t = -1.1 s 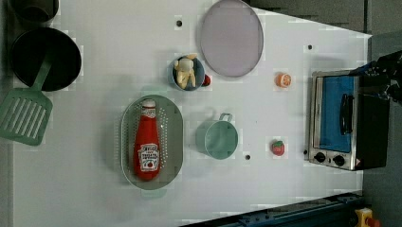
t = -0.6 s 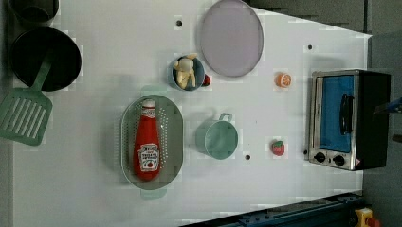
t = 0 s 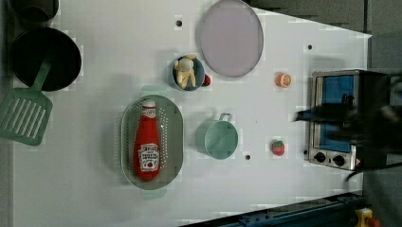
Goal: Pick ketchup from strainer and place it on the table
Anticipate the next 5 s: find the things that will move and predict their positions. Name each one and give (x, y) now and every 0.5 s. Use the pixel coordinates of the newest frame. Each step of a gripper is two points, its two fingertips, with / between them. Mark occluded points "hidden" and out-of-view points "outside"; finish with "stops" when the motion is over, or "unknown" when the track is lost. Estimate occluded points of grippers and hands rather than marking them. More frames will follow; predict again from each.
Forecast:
red ketchup bottle: (147, 143) (147, 143) (147, 143) (147, 143) (147, 142) (147, 138) (151, 136) (165, 134) (205, 121) (245, 114) (284, 107)
black robot gripper: (294, 117)/(325, 135) (206, 146)/(235, 155) (154, 162)/(179, 168) (144, 165)/(161, 169) (138, 165)/(152, 168) (135, 157)/(147, 161) (138, 154)/(148, 158) (149, 151)/(159, 155) (188, 136)/(199, 140) (231, 123)/(242, 132) (273, 110)/(285, 124)

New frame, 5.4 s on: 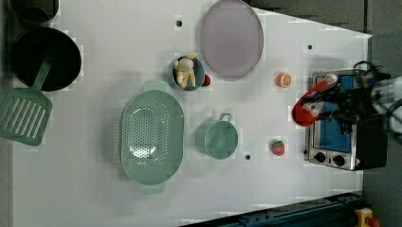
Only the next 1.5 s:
red ketchup bottle: (313, 102) (278, 111) (258, 115) (256, 114)
black robot gripper: (303, 100)/(315, 118) (270, 111)/(282, 127) (259, 111)/(273, 127) (268, 105)/(281, 122)

